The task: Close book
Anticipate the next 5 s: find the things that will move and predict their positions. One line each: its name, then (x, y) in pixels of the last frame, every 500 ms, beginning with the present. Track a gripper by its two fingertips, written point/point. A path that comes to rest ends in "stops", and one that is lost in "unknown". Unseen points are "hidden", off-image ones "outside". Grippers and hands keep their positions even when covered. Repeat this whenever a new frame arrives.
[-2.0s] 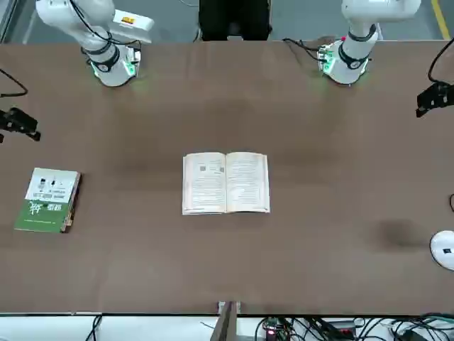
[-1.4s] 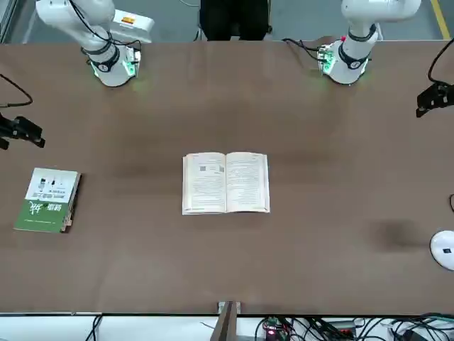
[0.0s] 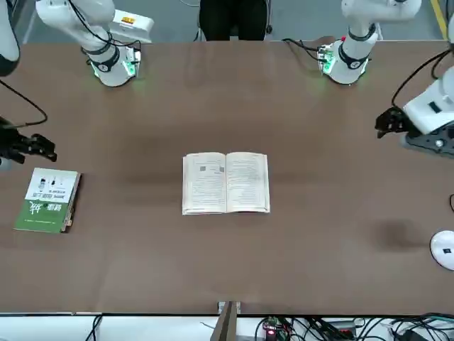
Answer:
left gripper: (55, 161)/(22, 163) (62, 170)/(37, 171) (74, 177)/(58, 177) (99, 184)/(91, 183) (126, 188)/(124, 186) (152, 190)/(151, 188) (161, 189)/(160, 188) (170, 189)/(169, 188) (177, 189)/(176, 189) (180, 189)/(179, 190) (185, 189)/(184, 190)
right gripper: (379, 137)/(410, 141) (345, 145)/(373, 152) (317, 149)/(342, 159) (298, 155)/(320, 166) (280, 163)/(299, 175) (270, 172)/(286, 183) (263, 176)/(279, 186) (257, 180)/(271, 190) (252, 182)/(265, 192) (249, 184)/(262, 194) (246, 185)/(259, 195)

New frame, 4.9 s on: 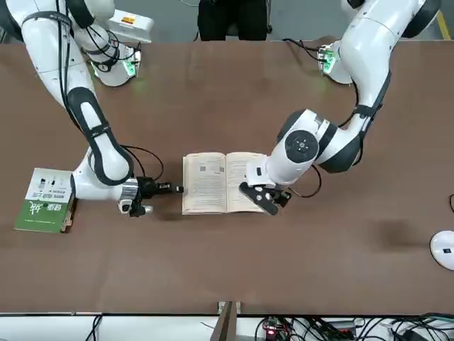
right gripper: (246, 185)/(259, 195) (246, 185)/(259, 195) (245, 186)/(258, 196) (245, 187)/(257, 197) (244, 187)/(256, 197) (243, 187)/(255, 197) (242, 187)/(254, 197) (240, 187)/(252, 197) (239, 187)/(251, 197) (236, 187)/(248, 197) (233, 185)/(244, 196)

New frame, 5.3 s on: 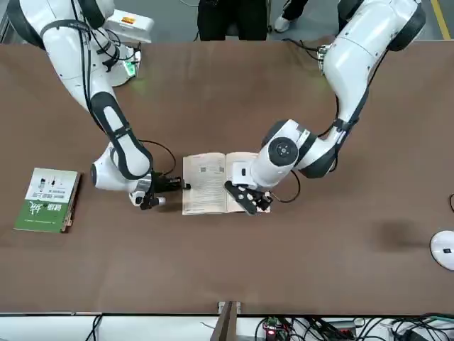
right gripper: (231, 184)/(242, 195) (231, 184)/(241, 195) (230, 185)/(240, 198) (231, 189)/(239, 201) (231, 191)/(239, 202) (232, 194)/(239, 203) stops

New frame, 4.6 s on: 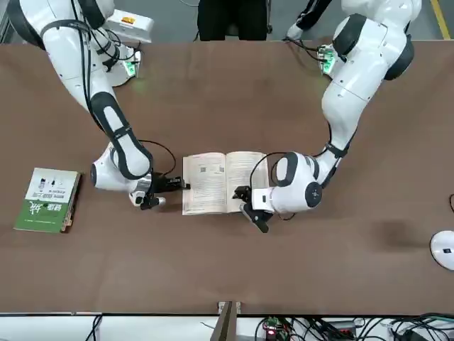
white paperback book with blue title: (226, 183) (226, 182) (226, 180) (224, 179) (222, 178) (222, 178) (221, 178) (220, 178) stops
right gripper: (233, 198)/(240, 205) (233, 196)/(240, 204) (233, 193)/(240, 201) (231, 190)/(240, 198) (230, 187)/(240, 195) (232, 187)/(241, 195) (234, 186)/(243, 194) (234, 184)/(244, 193) (232, 183)/(242, 191) (230, 180)/(240, 189) (226, 178)/(236, 188)

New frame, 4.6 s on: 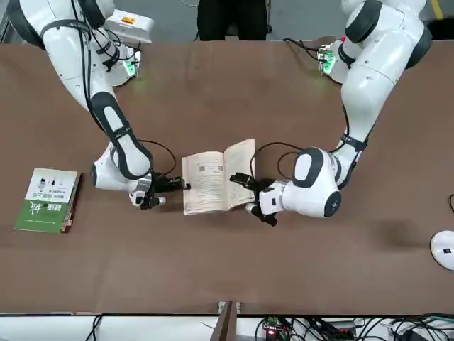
white paperback book with blue title: (219, 178) (217, 178) (215, 178) (212, 178) (210, 178) (207, 178) (205, 179) (205, 180) stops
left gripper: (190, 186)/(189, 188) (190, 186)/(189, 188) (190, 186)/(189, 188) (190, 186)/(189, 188) (190, 186)/(189, 188) (190, 186)/(189, 188) (188, 187)/(187, 189) (184, 188)/(182, 190) (179, 189)/(177, 191) (163, 191)/(159, 193) (147, 193)/(141, 195)
right gripper: (229, 180)/(239, 189) (225, 178)/(235, 188) (221, 176)/(231, 187) (215, 174)/(226, 185) (209, 172)/(221, 184) (204, 170)/(216, 183) (202, 169)/(214, 182) (205, 168)/(219, 181) (208, 168)/(223, 180) (215, 167)/(232, 177) (224, 165)/(244, 175)

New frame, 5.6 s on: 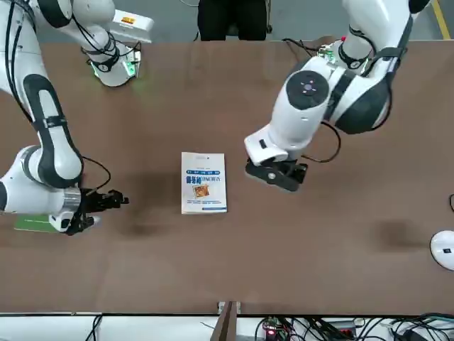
left gripper: (128, 201)/(119, 205) (118, 203)/(98, 212) (96, 211)/(71, 220) (80, 206)/(48, 214) (61, 180)/(26, 186) (54, 163)/(18, 167) (58, 155)/(21, 158) (59, 152)/(21, 153) (58, 154)/(21, 155) stops
right gripper: (248, 167)/(271, 175) (272, 167)/(299, 176) (303, 177)/(331, 181) (323, 177)/(353, 179) (344, 172)/(376, 173) (364, 161)/(397, 161) (383, 147)/(418, 146) (399, 135)/(435, 133) (412, 126)/(447, 123) (422, 120)/(453, 118) (426, 119)/(453, 118)

